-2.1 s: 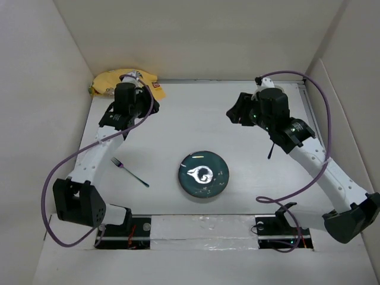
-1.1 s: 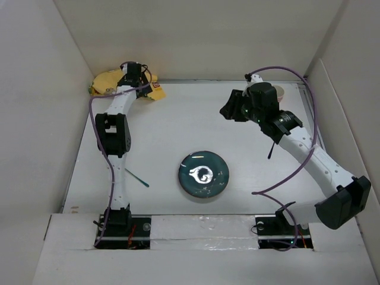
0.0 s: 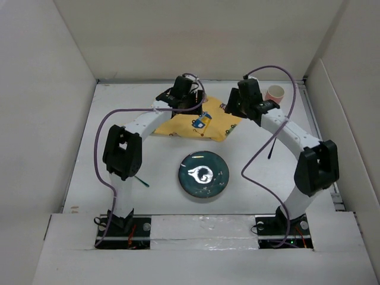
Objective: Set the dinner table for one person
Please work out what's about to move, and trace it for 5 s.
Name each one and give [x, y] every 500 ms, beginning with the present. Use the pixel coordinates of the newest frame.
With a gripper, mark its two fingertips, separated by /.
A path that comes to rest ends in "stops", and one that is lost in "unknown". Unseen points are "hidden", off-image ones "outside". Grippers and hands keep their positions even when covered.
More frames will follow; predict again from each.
yellow car-print placemat: [195, 119] [196, 118] [196, 118] [193, 106] [185, 75] [188, 99] [192, 108] [191, 109] [182, 107] [185, 113] [185, 113]
robot's left gripper: [189, 110]/[201, 111] [148, 131]/[164, 127] [143, 136]/[157, 128] [153, 122]/[154, 121] [138, 50]/[140, 49] [142, 92]/[159, 88] [137, 122]/[154, 116] [159, 115]/[164, 112] [147, 81]/[155, 79] [145, 123]/[147, 122] [136, 133]/[145, 129]
robot's right gripper: [226, 109]/[234, 111] [237, 120]/[246, 124] [239, 120]/[246, 124] [239, 118]/[239, 118] [242, 79]/[242, 79] [240, 121]/[240, 121] [241, 116]/[241, 116] [237, 121]/[237, 121] [238, 115]/[238, 115] stops

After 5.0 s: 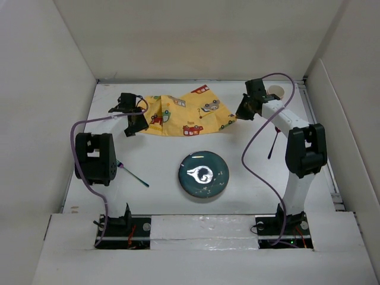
yellow car-print placemat: [185, 113] [185, 113] [185, 112] [185, 100] [195, 87] [192, 80] [193, 88] [195, 116] [199, 123] [198, 125] [199, 126]
robot's left gripper: [136, 133]/[145, 129] [137, 128]/[143, 124] [138, 127]/[139, 126] [117, 59]/[119, 58] [116, 46]/[117, 45] [124, 47]/[125, 46] [128, 112]/[130, 111] [137, 141]/[138, 140] [138, 149]/[139, 148] [133, 155]/[138, 151] [142, 128]/[143, 128]
robot's right gripper: [237, 117]/[237, 117] [237, 121]/[237, 121] [236, 120]/[236, 120] [251, 88]/[251, 88] [275, 47]/[275, 47] [264, 47]/[264, 47] [251, 113]/[251, 113] [249, 138]/[249, 138] [252, 149]/[252, 149] [252, 147]/[254, 149] [234, 153]/[238, 155]

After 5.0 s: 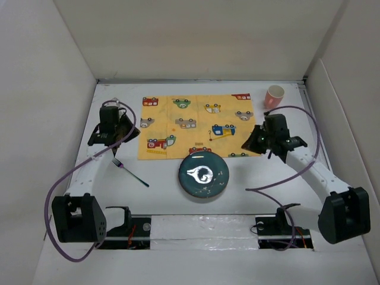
dark teal plate: [204, 175] [202, 174] [201, 164] [203, 123] stops
pink mug: [274, 97] [274, 97] [274, 97] [274, 97] [274, 97] [274, 97] [274, 97] [274, 97] [269, 95] [243, 91] [244, 96]
robot's left gripper: [138, 131]/[140, 131] [162, 131]/[168, 130] [156, 127]/[163, 126] [154, 116]/[163, 115] [155, 125]/[165, 123] [157, 125]/[165, 123] stops
robot's right gripper: [241, 147]/[242, 147] [223, 174]/[228, 177] [222, 170]/[222, 170] [217, 119]/[217, 119] [214, 123]/[214, 124] [221, 121]/[226, 125] [283, 87]/[286, 90] [281, 97]/[285, 100] [281, 93]/[281, 93] [253, 87]/[253, 87] [252, 95]/[253, 95]

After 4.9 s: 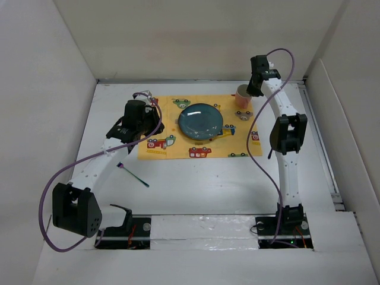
purple metal spoon: [275, 140] [275, 140] [275, 140] [275, 140] [275, 141] [269, 119] [235, 116] [232, 124] stops
robot's left gripper: [159, 126]/[164, 126] [160, 126]/[165, 125] [165, 126]/[167, 126] [168, 127]/[170, 127] [169, 126]/[170, 126] [169, 127]/[171, 126] [159, 130]/[165, 128] [145, 141]/[152, 139] [124, 159]/[132, 152] [120, 169]/[127, 162] [125, 173]/[128, 171]
robot's right gripper: [253, 95]/[253, 95] [254, 83]/[258, 85] [279, 123]/[284, 127] [276, 138]/[279, 140] [279, 138]/[279, 138] [269, 100]/[269, 100] [234, 113]/[234, 113] [233, 120]/[233, 120] [230, 123]/[234, 123] [223, 110]/[223, 110] [216, 118]/[217, 118]

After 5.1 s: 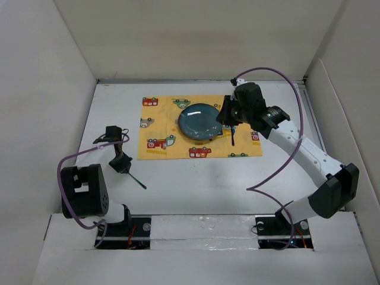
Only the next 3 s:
iridescent metal fork: [129, 173] [142, 132] [159, 123] [163, 128] [167, 127] [170, 128] [170, 128]
robot's left gripper: [126, 172]/[127, 170] [143, 119]/[145, 118] [159, 118]/[161, 118] [163, 120]/[164, 120] [167, 122]/[168, 122] [168, 125]/[171, 125] [167, 114]/[174, 113]
robot's right gripper: [216, 119]/[217, 119] [222, 124]/[224, 125] [235, 125]/[238, 126] [236, 130]/[239, 130] [235, 131]/[238, 131] [235, 132]/[239, 133] [237, 123]/[237, 123]

